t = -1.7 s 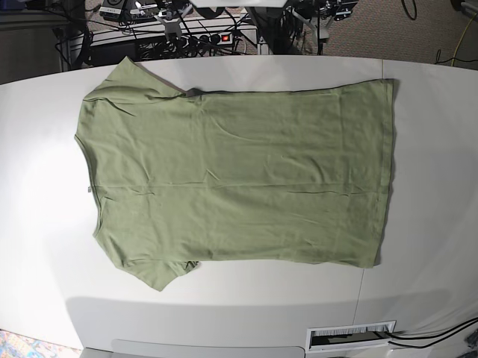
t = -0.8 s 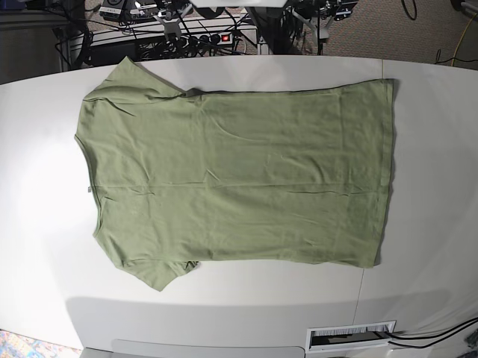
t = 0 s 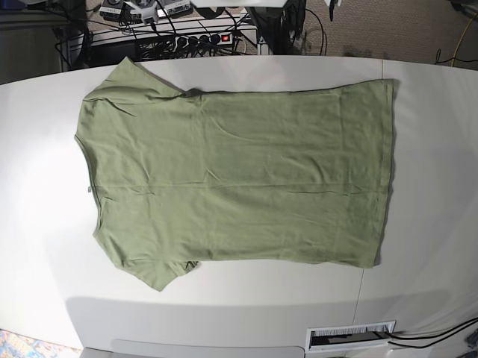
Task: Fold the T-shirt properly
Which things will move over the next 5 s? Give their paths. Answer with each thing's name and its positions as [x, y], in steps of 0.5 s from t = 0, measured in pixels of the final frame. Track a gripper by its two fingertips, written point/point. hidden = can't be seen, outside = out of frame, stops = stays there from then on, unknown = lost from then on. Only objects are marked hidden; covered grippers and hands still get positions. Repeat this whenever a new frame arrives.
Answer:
robot's left gripper: outside outside outside [356, 3]/[356, 3] [359, 57]/[358, 57] [363, 76]/[358, 64] [383, 95]/[379, 83] [374, 95]/[371, 83] [376, 96]/[375, 92] [370, 86]/[370, 85] [369, 86]/[369, 84]
robot's right gripper: outside outside outside [106, 30]/[106, 30] [94, 61]/[94, 62] [90, 71]/[84, 77] [87, 74]/[80, 81] [86, 79]/[80, 86] [85, 82]/[79, 90] [87, 71]/[74, 87] [108, 53]/[97, 71]

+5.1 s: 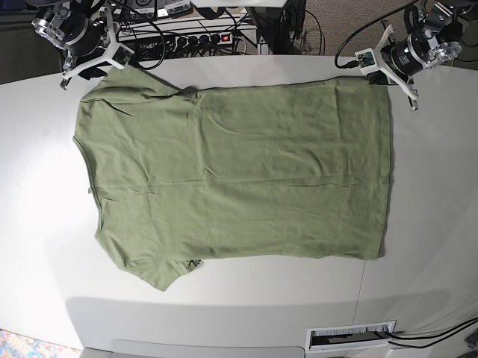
green T-shirt: [232, 172] [232, 172] [232, 172] [232, 172] [234, 168] [239, 159] [240, 163] [242, 168] [244, 175] [245, 181] [244, 181]
robot's left gripper: [369, 86]/[369, 84] [369, 86]/[369, 84] [369, 85]/[368, 84] [369, 86]/[368, 84] [369, 84]/[368, 82] [374, 62]/[374, 61] [387, 92]/[386, 91] [374, 131]/[373, 130] [385, 141]/[384, 140] [378, 149]/[377, 148] [382, 153]/[376, 146]
robot's right gripper: [109, 51]/[98, 69] [120, 51]/[110, 68] [120, 54]/[110, 72] [111, 67]/[108, 71] [112, 74]/[112, 75] [117, 54]/[116, 55] [105, 75]/[105, 76] [111, 116]/[111, 117] [107, 146]/[107, 146] [106, 165]/[105, 165] [99, 165]/[99, 166]

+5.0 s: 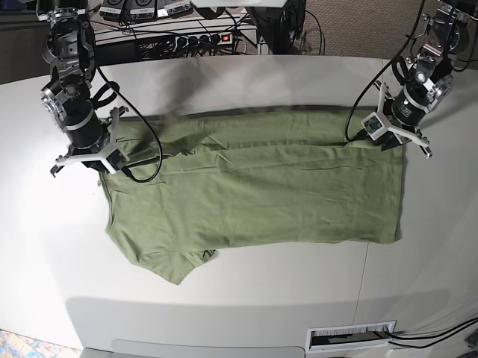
green T-shirt: [244, 181] [240, 181] [238, 181] [238, 181] [237, 181] [237, 181] [241, 177] [244, 174] [244, 174] [245, 170] [244, 163]
robot's left gripper: [382, 153]/[376, 146] [385, 155]/[379, 145] [412, 167]/[405, 157] [358, 145]/[358, 145] [365, 148]/[365, 148] [369, 139]/[369, 139] [371, 122]/[371, 121] [370, 121]/[369, 120] [369, 120]/[369, 120] [372, 117]/[372, 117] [376, 114]/[376, 113]
robot's right gripper: [99, 165]/[99, 166] [94, 173]/[82, 184] [94, 172]/[82, 183] [93, 166]/[93, 166] [89, 158]/[89, 158] [87, 139]/[86, 140] [74, 127]/[74, 128] [91, 143]/[91, 143] [81, 159]/[80, 160] [78, 137]/[77, 138] [82, 116]/[82, 116]

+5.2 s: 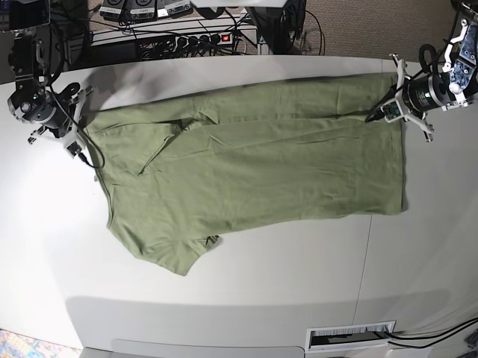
green T-shirt: [243, 160] [246, 145] [249, 141] stops
robot's left gripper: [375, 108]/[375, 107] [374, 94]/[374, 94] [386, 96]/[386, 95] [380, 111]/[380, 111] [392, 169]/[387, 158] [417, 207]/[407, 197] [403, 203]/[393, 194] [403, 210]/[392, 201] [417, 212]/[406, 205] [401, 202]/[390, 194] [390, 198]/[389, 197]
robot's right gripper: [82, 108]/[82, 109] [84, 86]/[84, 86] [83, 84]/[83, 84] [83, 84]/[83, 84] [84, 86]/[84, 86] [85, 87]/[84, 87] [86, 87]/[85, 88] [86, 88]/[85, 88] [85, 87]/[85, 88] [85, 87]/[85, 88] [93, 92]/[93, 92]

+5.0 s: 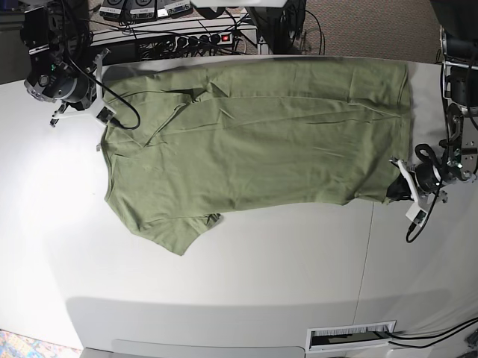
robot's left gripper: [390, 198]/[389, 197] [389, 192]/[389, 191] [386, 188]/[385, 188] [376, 175]/[375, 174] stops
robot's right gripper: [93, 92]/[93, 92] [82, 155]/[78, 157] [92, 210]/[89, 211] [127, 228]/[119, 232] [118, 243]/[108, 246] [126, 221]/[114, 225] [146, 220]/[134, 224] [135, 208]/[123, 211] [125, 213]/[113, 215] [145, 228]/[132, 232] [138, 213]/[132, 216]

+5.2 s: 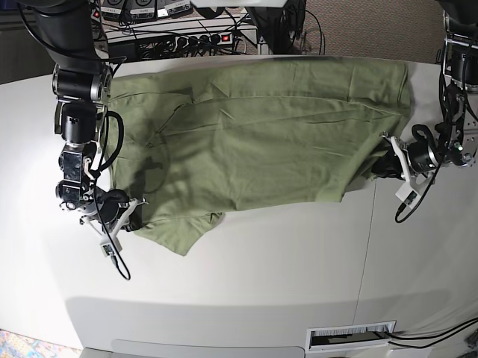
green T-shirt: [243, 138] [243, 137] [240, 131] [236, 125] [234, 122] [234, 125] [232, 124] [232, 117] [232, 112] [230, 109] [230, 108]
robot's left gripper: [375, 175]/[374, 174] [371, 179]/[370, 178] [367, 176]/[367, 175] [373, 135]/[372, 133] [390, 125]/[389, 124] [384, 120]/[384, 119] [395, 109]/[394, 107] [398, 93]/[398, 92] [400, 59]/[400, 57] [401, 59]/[401, 58] [411, 89]/[406, 72]
robot's right gripper: [137, 212]/[136, 213] [133, 205]/[132, 206] [131, 204]/[130, 204] [113, 189]/[112, 189] [105, 184]/[104, 185] [125, 214]/[124, 215] [122, 211]/[121, 211] [127, 198]/[126, 199] [127, 190]/[126, 190] [118, 195]/[117, 196] [122, 196]/[117, 198]

